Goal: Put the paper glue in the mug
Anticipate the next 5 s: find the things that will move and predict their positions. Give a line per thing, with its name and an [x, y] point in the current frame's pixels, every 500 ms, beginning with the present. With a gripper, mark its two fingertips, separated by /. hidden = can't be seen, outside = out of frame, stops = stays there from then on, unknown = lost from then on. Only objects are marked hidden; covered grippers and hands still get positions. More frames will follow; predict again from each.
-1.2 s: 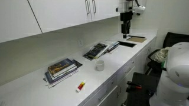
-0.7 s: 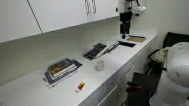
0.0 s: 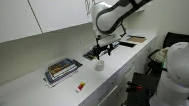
red and yellow glue stick: [81, 86] [81, 86] [81, 86] [81, 86] [82, 83] [84, 77] hidden [99, 60] hidden hidden [101, 63]
gripper: [109, 55]/[99, 59] [100, 68]/[89, 70] [92, 78]/[83, 76] [87, 83]/[80, 81] [84, 82]/[81, 81] [89, 72]/[86, 71] [97, 62]/[95, 61] [101, 53]/[98, 53] [101, 52]/[98, 52] [99, 55]/[97, 54] [100, 57]/[98, 56]

